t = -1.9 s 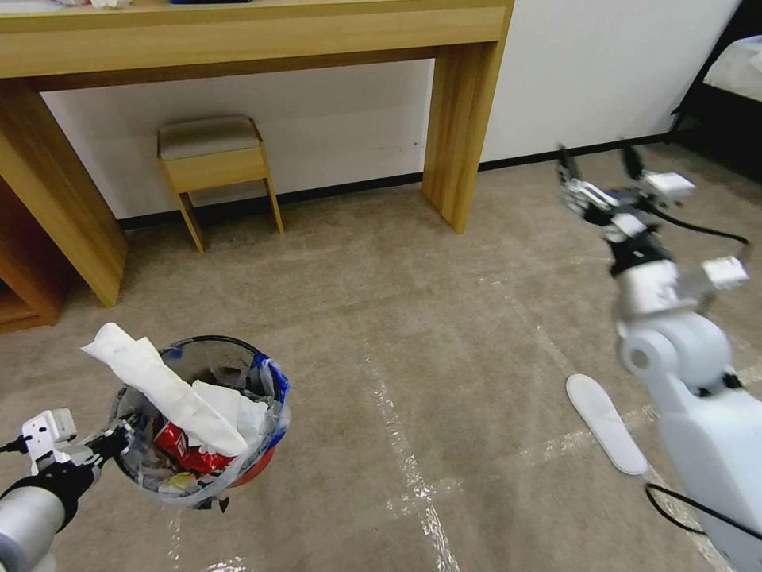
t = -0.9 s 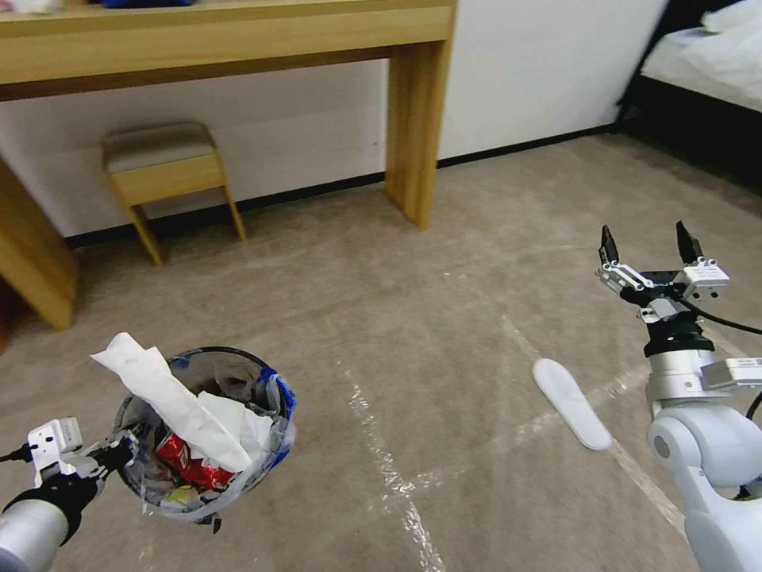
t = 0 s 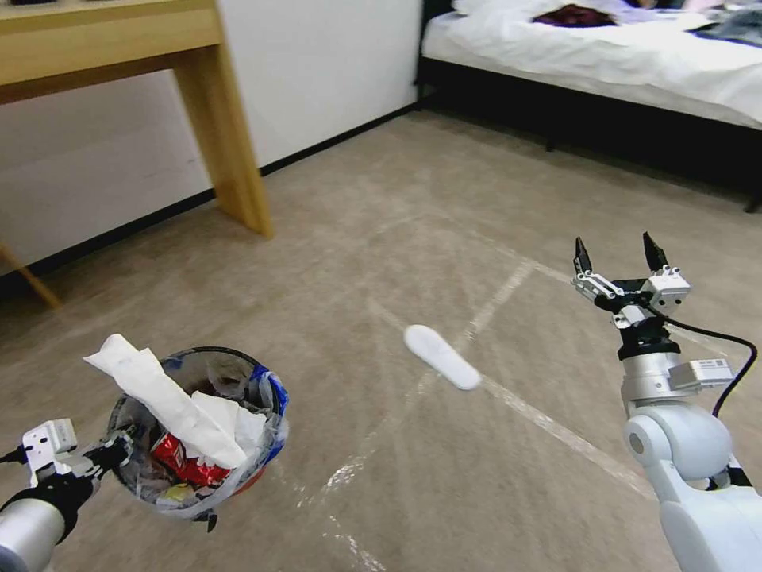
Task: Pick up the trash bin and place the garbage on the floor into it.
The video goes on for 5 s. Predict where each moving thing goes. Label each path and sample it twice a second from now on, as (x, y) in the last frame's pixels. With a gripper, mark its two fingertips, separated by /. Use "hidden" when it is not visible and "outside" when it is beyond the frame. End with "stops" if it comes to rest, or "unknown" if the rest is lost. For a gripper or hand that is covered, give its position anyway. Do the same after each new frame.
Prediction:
red trash bin with plastic liner: (198, 433) (195, 430) (191, 432) (188, 432) (187, 432) (186, 431) (185, 430) (183, 430) (177, 431) (164, 439) (157, 441)
white slipper: (442, 356) (397, 352) (398, 355) (399, 374) (401, 388) (403, 403) (403, 417) stops
robot's left gripper: (136, 419)/(137, 419) (132, 418)/(133, 418) (130, 419)/(130, 419) (126, 421)/(127, 420) (124, 420)/(125, 419) (124, 419)/(125, 419) (124, 420)/(125, 420) (122, 420)/(122, 420) (116, 423)/(117, 423) (100, 435)/(101, 435) (93, 437)/(94, 436)
robot's right gripper: (650, 236)/(582, 240) (637, 238)/(571, 242) (623, 242)/(560, 247) (617, 243)/(555, 249) (616, 243)/(554, 249) (615, 245)/(553, 251) (607, 245)/(546, 252) (534, 296)/(486, 300) (469, 371)/(433, 388) (432, 386)/(402, 409) (415, 396)/(387, 418)

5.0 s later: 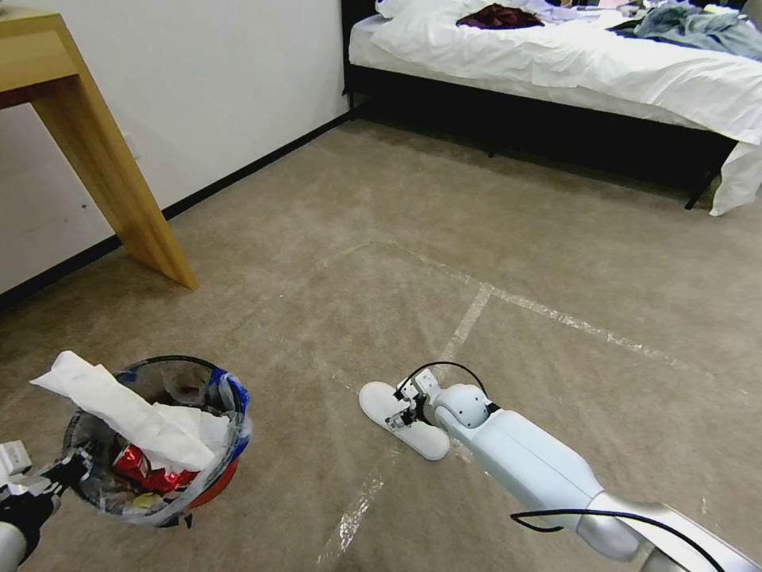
red trash bin with plastic liner: (157, 441) (159, 440) (160, 439) (161, 438) (161, 438) (161, 439) (161, 439) (163, 438) (167, 438) (176, 436) (188, 432)
white slipper: (404, 419) (404, 419) (404, 419) (404, 419) (404, 419) (404, 418) (404, 418) (404, 418) (405, 398) (369, 344) (274, 283)
robot's left gripper: (93, 437)/(94, 436) (93, 439)/(94, 438) (97, 435)/(98, 435) (97, 435)/(98, 434) (96, 434)/(97, 434) (98, 435)/(98, 434) (97, 435)/(98, 434) (100, 434)/(100, 434) (102, 434)/(102, 433) (114, 431)/(115, 430) (126, 428)/(127, 427)
robot's right gripper: (415, 396)/(387, 418) (405, 395)/(379, 415) (408, 392)/(382, 412) (402, 393)/(376, 412) (400, 396)/(379, 411) (399, 400)/(384, 410) (394, 403)/(387, 408) (392, 405)/(392, 405) (389, 393)/(389, 393) (395, 318)/(395, 318) (335, 231)/(335, 231)

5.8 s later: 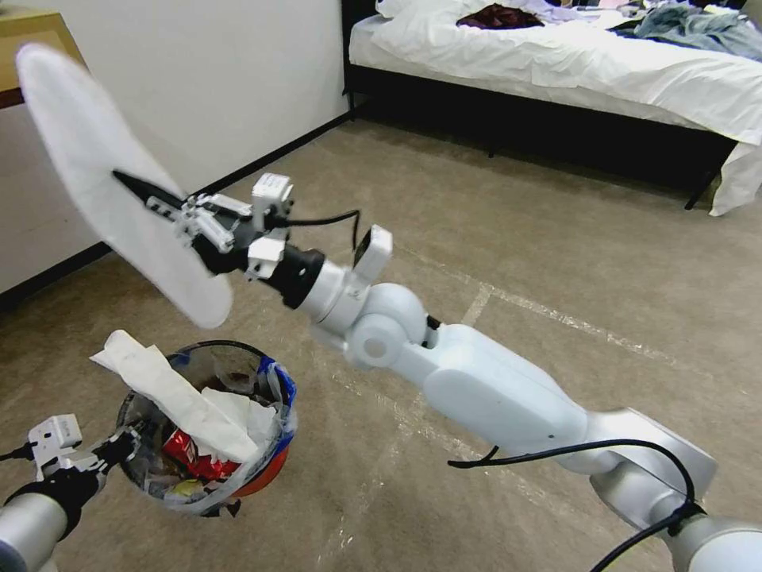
white slipper: (121, 186) (114, 274) (126, 334) (152, 375) (155, 385) (152, 392) (155, 392) (159, 390) (164, 386) stops
robot's right gripper: (137, 168)/(137, 168) (99, 269)/(99, 269) (125, 328)/(124, 329) (135, 354)/(135, 355) (135, 363)/(134, 363) (140, 356)/(133, 365) (151, 336)/(124, 374) (165, 319)/(128, 369) (160, 299)/(121, 349) (153, 290)/(111, 342) (154, 275)/(111, 329)

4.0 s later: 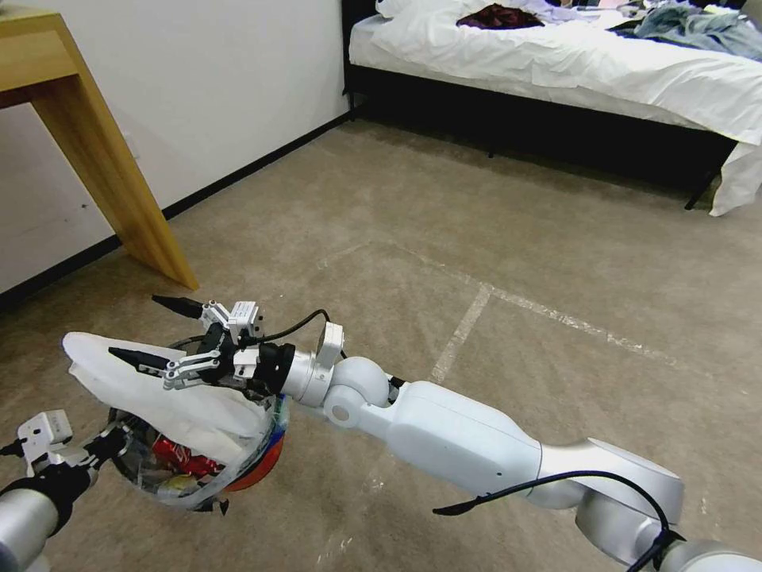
robot's left gripper: (139, 412)/(140, 411) (139, 411)/(140, 411) (138, 411)/(138, 411) (135, 412)/(136, 411) (134, 414)/(134, 414) (130, 420)/(131, 420) (142, 421)/(142, 420) (153, 419)/(154, 419) (148, 423)/(149, 422) (153, 428)/(154, 428) (152, 428)/(156, 423)
robot's right gripper: (160, 299)/(121, 349) (153, 290)/(111, 342) (154, 275)/(111, 329) (193, 186)/(145, 231) (252, 135)/(207, 165) (405, 109)/(368, 123) (445, 119)/(409, 135) (469, 121)/(433, 138) (472, 121)/(435, 138) (477, 126)/(441, 142) (476, 128)/(440, 145)

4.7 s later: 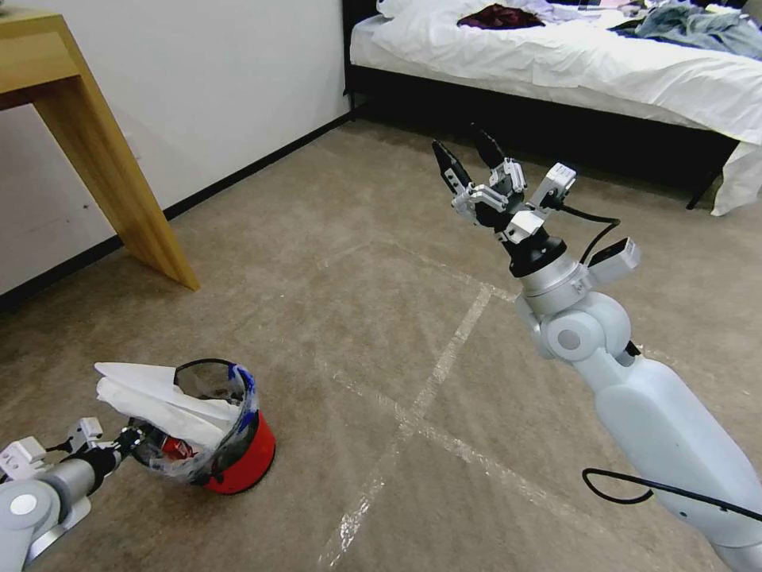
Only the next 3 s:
white slipper: (168, 393) (182, 387) (197, 381) (202, 379) stops
robot's left gripper: (154, 428)/(154, 428) (146, 425)/(159, 414) (123, 429)/(157, 401) (109, 431)/(148, 402) (102, 425)/(145, 398) (88, 423)/(140, 397) (87, 400)/(147, 377)
robot's right gripper: (478, 127)/(441, 143) (474, 127)/(438, 144) (471, 122)/(434, 140) (464, 118)/(427, 134) (459, 122)/(422, 138) (462, 125)/(426, 141) (491, 139)/(452, 150)

